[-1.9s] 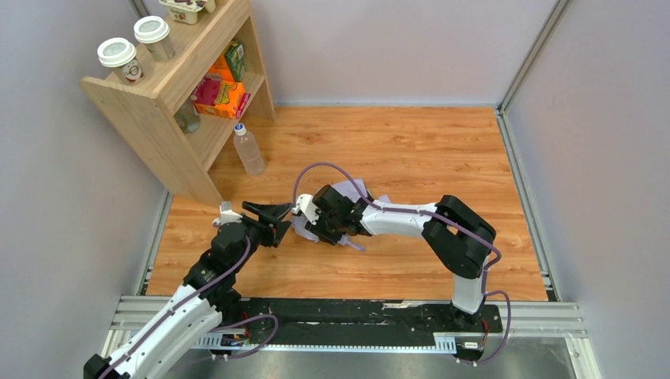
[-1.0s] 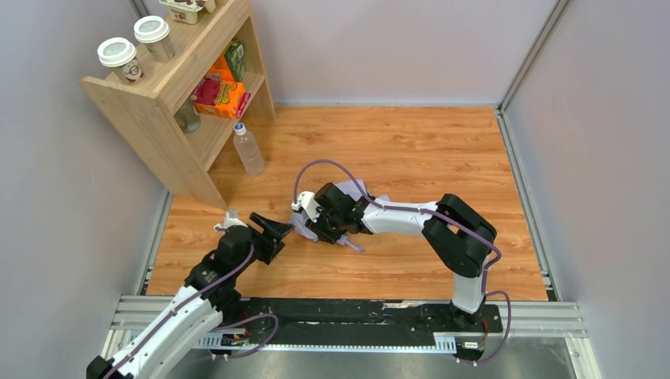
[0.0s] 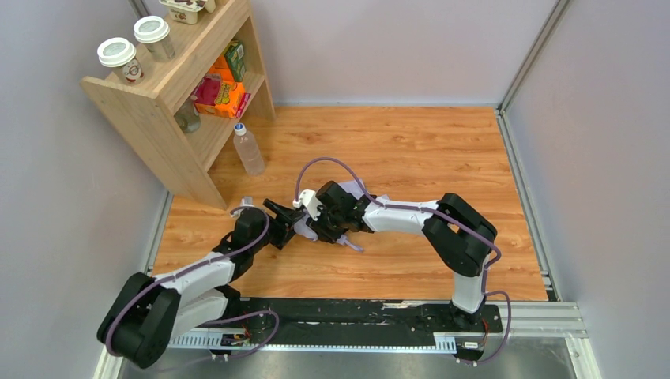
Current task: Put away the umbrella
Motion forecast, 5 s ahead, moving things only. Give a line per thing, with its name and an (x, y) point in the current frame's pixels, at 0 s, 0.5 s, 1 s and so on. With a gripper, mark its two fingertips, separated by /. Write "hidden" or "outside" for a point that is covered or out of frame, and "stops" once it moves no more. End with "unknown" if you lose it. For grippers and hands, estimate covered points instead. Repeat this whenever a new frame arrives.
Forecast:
lavender folding umbrella: (334, 214) (335, 215) (337, 218) (337, 226) (339, 228) stops
robot's left gripper: (295, 229)/(303, 212) (304, 224)/(309, 213) (309, 219)/(309, 219) (305, 228)/(306, 226) (304, 230)/(305, 228) (303, 234)/(304, 232) (302, 236)/(304, 234) stops
robot's right gripper: (322, 241)/(325, 236) (322, 239)/(324, 234) (319, 247)/(329, 232) (368, 229)/(394, 231) (378, 229)/(391, 246) (383, 219)/(383, 219) (351, 168)/(351, 168) (369, 184)/(369, 184) (365, 178)/(365, 178) (348, 177)/(348, 177) (376, 210)/(376, 210)

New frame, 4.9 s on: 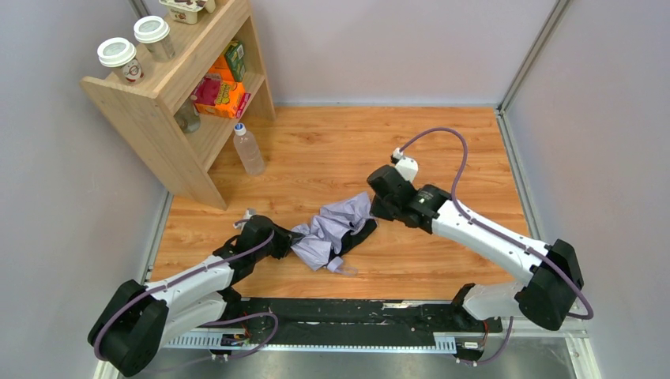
robot's left gripper: (300, 239)/(301, 236) (301, 239)/(302, 237) (301, 239)/(302, 237) (300, 240)/(301, 238) (301, 240)/(302, 238) (301, 240)/(302, 238) (302, 242)/(304, 239) (302, 243)/(303, 241) (302, 243)/(304, 241) (303, 242)/(304, 240) (291, 230)/(301, 216)
robot's right gripper: (375, 206)/(375, 206) (346, 181)/(347, 181) (342, 187)/(353, 182) (352, 175)/(381, 166) (378, 223)/(398, 234) (369, 223)/(369, 223) (381, 212)/(381, 212) (386, 214)/(386, 214) (318, 268)/(337, 241) (312, 251)/(317, 246) (318, 253)/(322, 250)

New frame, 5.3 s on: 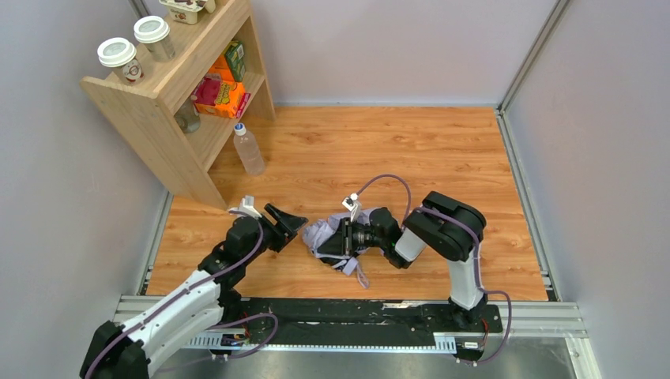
robot's left gripper: (296, 231)/(306, 219) (310, 244)/(318, 229) (321, 235)/(323, 227) (322, 235)/(324, 228) (321, 238)/(324, 231) (320, 240)/(324, 233) (313, 242)/(325, 228) (300, 231)/(311, 219) (312, 236)/(322, 222) (317, 227)/(317, 227) (322, 234)/(322, 233)
robot's right gripper: (319, 251)/(321, 250) (321, 246)/(322, 247) (320, 242)/(321, 242) (315, 245)/(325, 243) (321, 260)/(346, 239) (330, 254)/(339, 248) (335, 257)/(341, 254) (323, 249)/(326, 248) (320, 244)/(322, 243) (318, 241)/(322, 240) (323, 252)/(348, 238)

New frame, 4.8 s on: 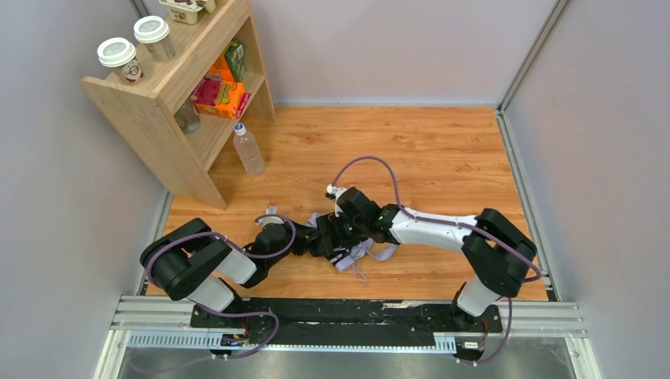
lavender folding umbrella: (342, 239) (342, 244) (341, 246) (341, 240) (339, 235) (339, 233) (338, 231) (339, 230) (339, 230) (340, 221) (342, 206)
robot's left gripper: (323, 232)/(323, 232) (320, 236)/(321, 234) (320, 238)/(321, 236) (299, 238)/(310, 225) (304, 244)/(316, 230) (318, 237)/(326, 224) (322, 228)/(322, 228) (324, 237)/(324, 237) (312, 246)/(320, 235) (296, 229)/(306, 221) (301, 220)/(311, 217)
robot's right gripper: (319, 251)/(341, 242) (314, 256)/(338, 236) (325, 253)/(333, 247) (322, 250)/(330, 246) (319, 246)/(322, 246) (320, 239)/(323, 240) (318, 236)/(328, 237) (323, 251)/(345, 238) (332, 241)/(339, 238) (339, 240)/(345, 237) (374, 156)/(382, 150)

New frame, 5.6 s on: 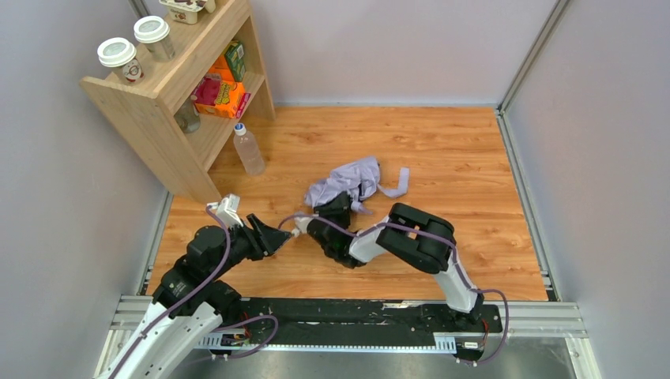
lavender folding umbrella: (344, 187) (335, 200) (323, 206) (325, 208) (327, 208) (328, 210) (332, 215) stops
robot's left gripper: (280, 235)/(291, 232) (270, 241)/(277, 239) (270, 247)/(285, 237) (286, 232)/(293, 218) (289, 218)/(294, 204) (301, 213)/(306, 199) (307, 209)/(309, 203) (308, 216)/(310, 209) (307, 218)/(310, 211) stops
robot's right gripper: (347, 199)/(346, 192) (331, 226)/(333, 217) (320, 231)/(323, 223) (320, 230)/(323, 222) (320, 229)/(322, 221) (319, 229)/(322, 221) (321, 229)/(325, 221) (348, 244)/(368, 223) (309, 211)/(337, 197) (365, 215)/(389, 206) (357, 224)/(381, 213)

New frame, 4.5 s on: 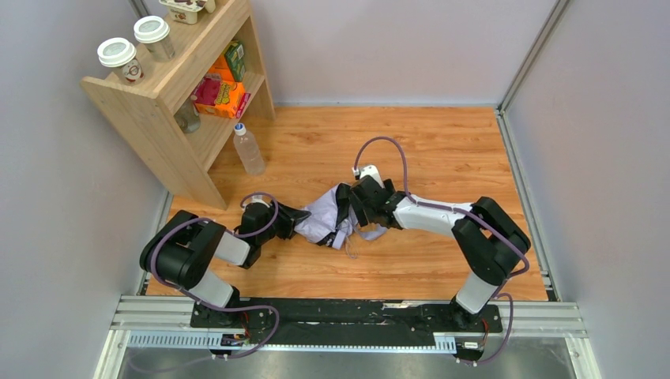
robot's right gripper: (365, 215)/(388, 206) (358, 223)/(382, 212) (370, 230)/(378, 227) (365, 186)/(365, 186) (336, 170)/(336, 170) (350, 186)/(362, 183) (362, 189)/(388, 196) (343, 183)/(345, 186) (322, 155)/(322, 155) (336, 168)/(348, 173) (320, 232)/(341, 206)

